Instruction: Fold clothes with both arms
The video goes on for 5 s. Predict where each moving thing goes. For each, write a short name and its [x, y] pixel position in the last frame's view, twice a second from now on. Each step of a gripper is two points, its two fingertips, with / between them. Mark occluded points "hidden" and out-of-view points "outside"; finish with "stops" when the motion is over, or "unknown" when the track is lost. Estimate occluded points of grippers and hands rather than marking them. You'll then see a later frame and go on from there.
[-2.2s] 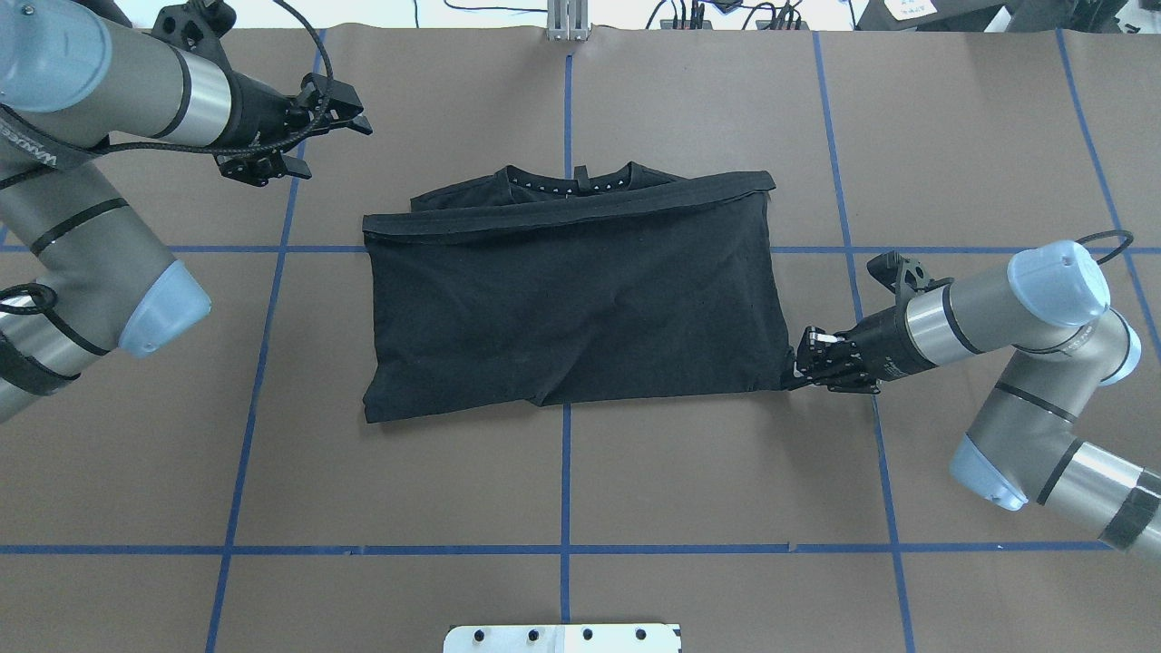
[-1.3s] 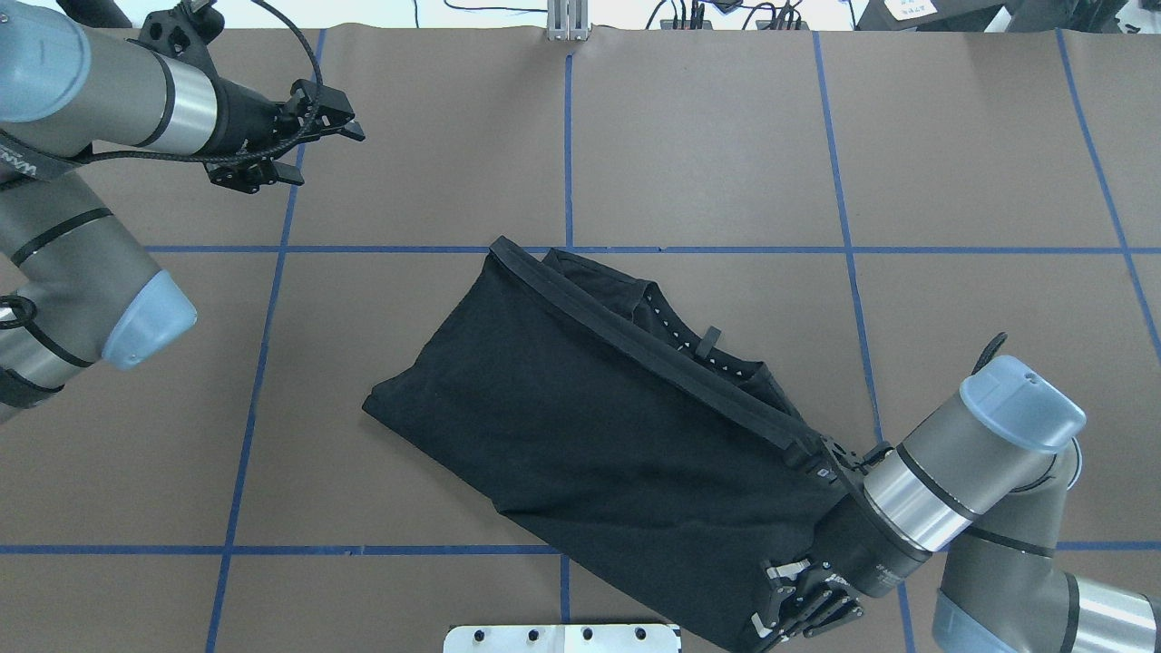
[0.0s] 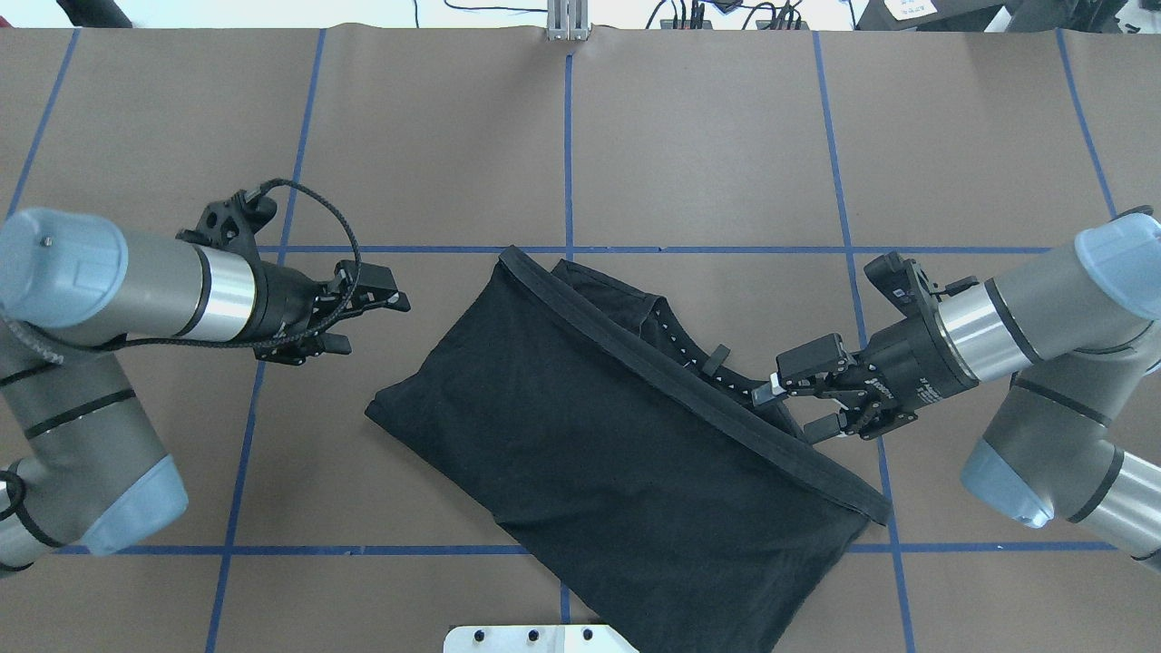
black folded T-shirt: [619, 459] [619, 459] [619, 459] [619, 459] [619, 459] [618, 454] [607, 431] [586, 383] [570, 351] [564, 332] [561, 323]
robot's left gripper: [349, 359]/[400, 321] [339, 407]/[387, 371] [359, 414]/[406, 380] [374, 418]/[419, 386] [390, 412]/[415, 394] [403, 400]/[404, 400] [395, 325]/[396, 324] [420, 220]/[421, 219] [445, 158]/[446, 157] [469, 124]/[469, 123] [464, 118]/[472, 113]
robot's right gripper: [753, 391]/[800, 422] [740, 371]/[788, 402] [738, 368]/[786, 400] [741, 363]/[788, 395] [742, 362]/[789, 394] [742, 362]/[789, 394] [746, 359]/[793, 391] [748, 358]/[795, 391] [751, 348]/[797, 381] [758, 335]/[802, 369] [754, 325]/[798, 359]

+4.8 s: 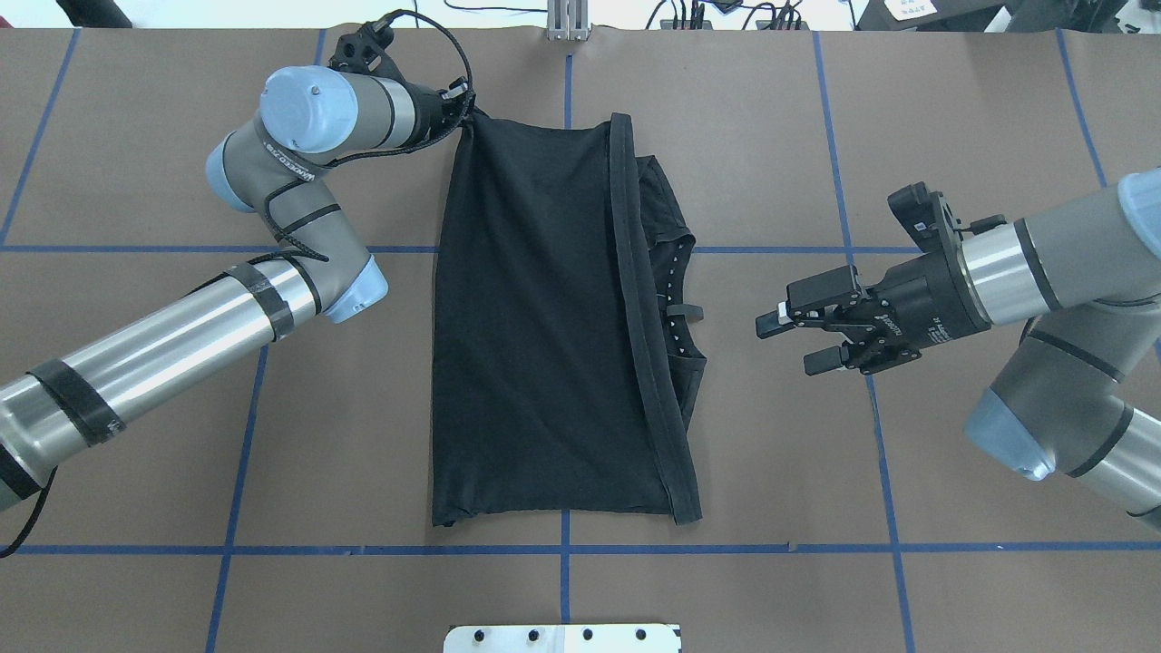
robot's left gripper: [467, 119]/[468, 118] [447, 107]/[473, 88] [337, 103]/[384, 74] [222, 113]/[268, 88] [202, 131]/[247, 107] stops
robot's right gripper: [757, 330]/[802, 364] [737, 319]/[782, 351] [689, 321]/[744, 333] [636, 347]/[702, 345] [615, 413]/[684, 398] [640, 455]/[707, 432] [648, 476]/[713, 450] [650, 479]/[715, 453] [663, 472]/[727, 446] [685, 455]/[749, 428] [706, 432]/[770, 406]

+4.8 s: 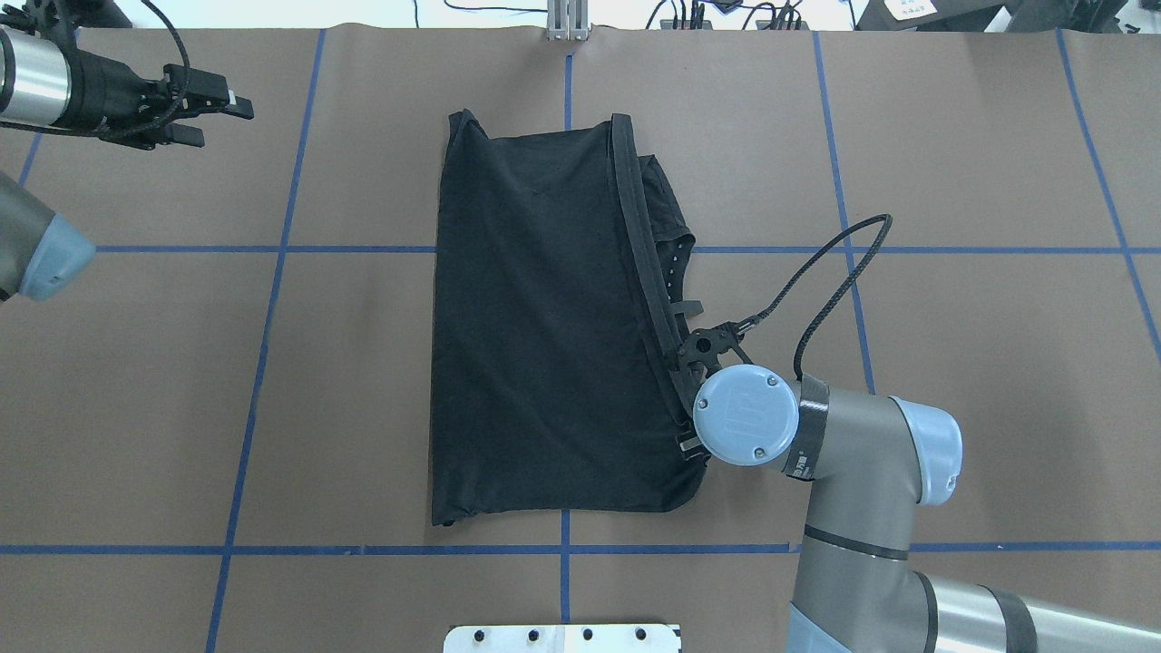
robot's right gripper: [702, 442]/[766, 415] [689, 425]/[755, 398] [671, 433]/[736, 405] [679, 436]/[741, 407] [693, 424]/[755, 396] [728, 411]/[790, 384] [710, 385]/[775, 359] [653, 362]/[715, 333] [658, 373]/[716, 340] [663, 376]/[720, 344] [681, 360]/[739, 328]

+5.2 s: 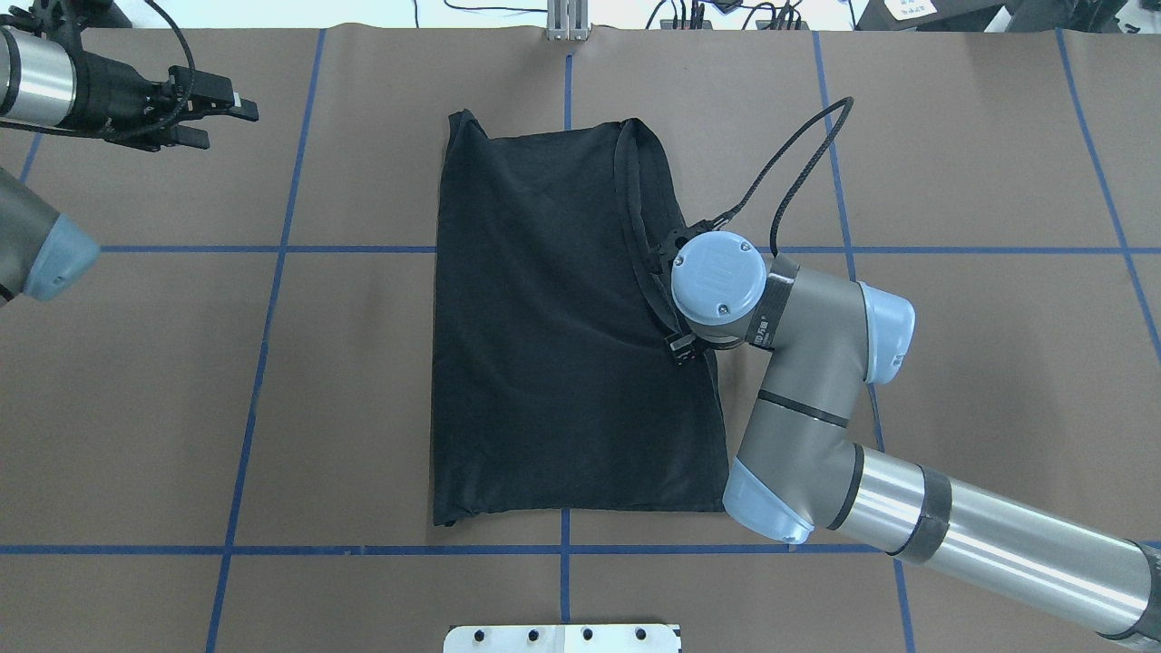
robot's left gripper: [210, 140]/[255, 115] [211, 138]/[257, 113] [210, 140]/[255, 116] [208, 143]/[253, 119] [207, 143]/[253, 119] [208, 142]/[253, 118] [209, 141]/[255, 117] [211, 139]/[256, 114] [216, 132]/[261, 109] [217, 123]/[263, 103] [222, 117]/[267, 97]
robot's right gripper: [696, 352]/[753, 320] [717, 349]/[774, 319] [676, 306]/[736, 277] [626, 272]/[684, 244] [637, 268]/[693, 240] [656, 270]/[712, 242] [717, 251]/[771, 221] [702, 215]/[758, 186] [657, 194]/[713, 166] [640, 207]/[694, 179] [628, 219]/[680, 192]

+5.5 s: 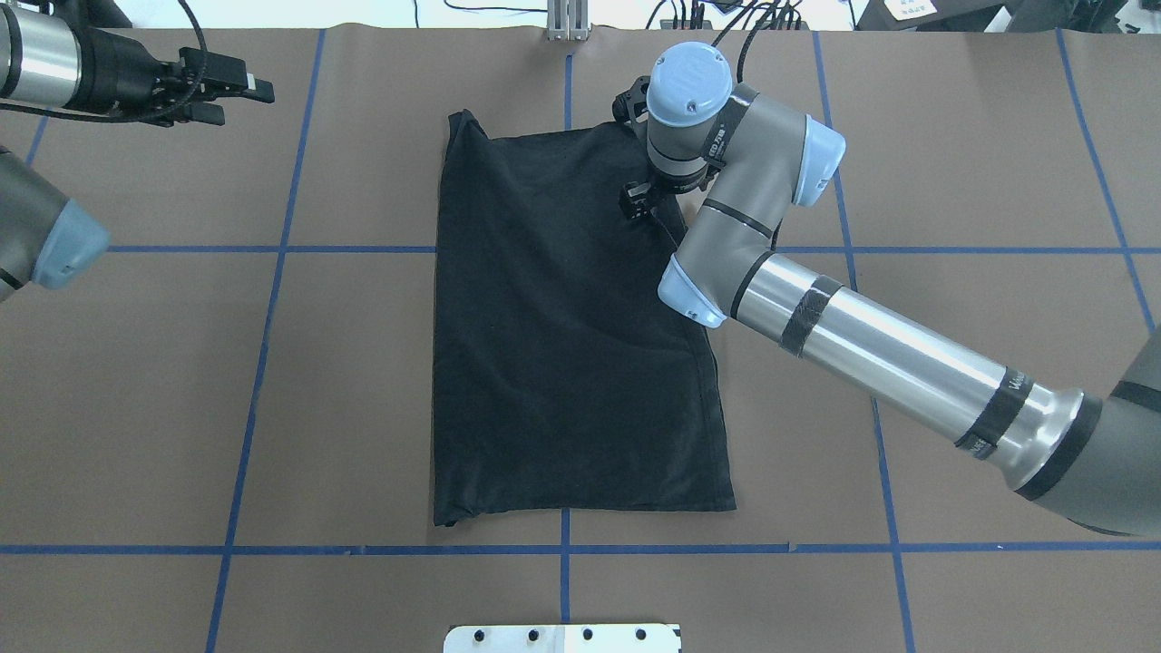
robot's left gripper: [225, 116]/[270, 96] [229, 114]/[275, 94] [233, 116]/[278, 95] [287, 178]/[330, 148] [360, 307]/[401, 267] [407, 419]/[440, 378] [419, 489]/[456, 452] [431, 507]/[471, 472] [437, 523]/[478, 489] stops
robot's right gripper: [646, 216]/[699, 189] [667, 213]/[720, 187] [666, 199]/[721, 175] [678, 217]/[735, 199] [725, 270]/[786, 262] [717, 302]/[783, 307] [713, 326]/[779, 331] stops

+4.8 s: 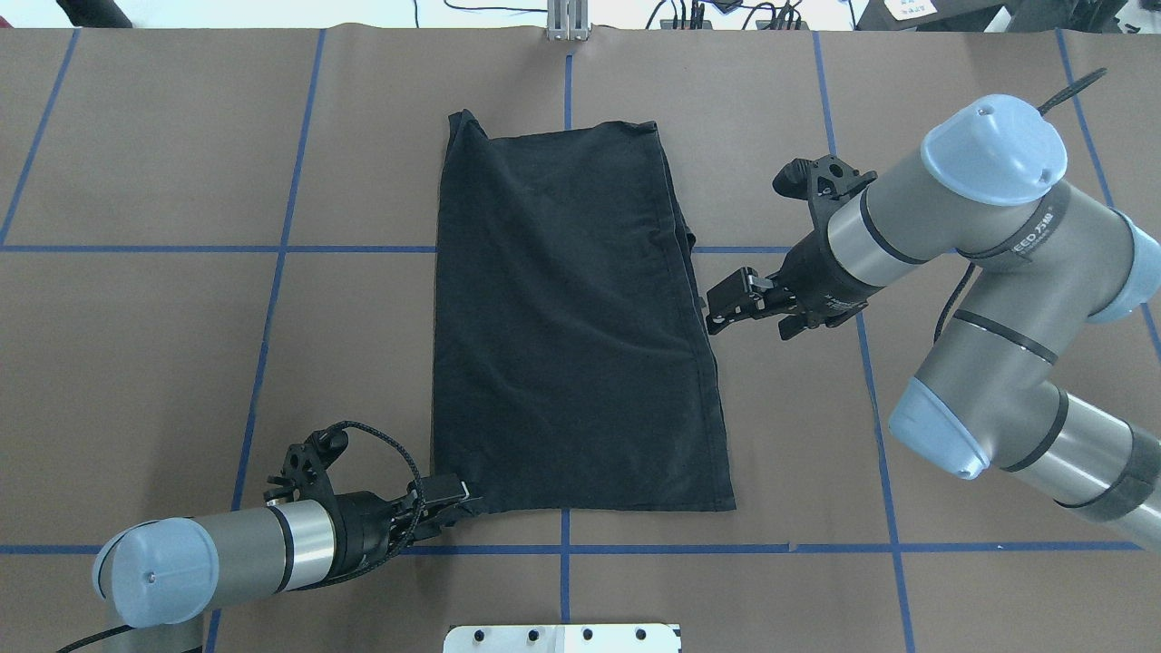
robot's left gripper: [439, 523]/[478, 492] [446, 518]/[477, 493] [446, 513]/[473, 491] [461, 492]/[462, 491] [460, 483]/[461, 482] stops
robot's right gripper: [711, 328]/[778, 333] [711, 329]/[778, 333] [712, 329]/[778, 334] [710, 335]/[777, 341] [664, 403]/[732, 408] [658, 445]/[729, 451] [663, 470]/[734, 475] [675, 482]/[745, 486] [672, 500]/[742, 503] stops

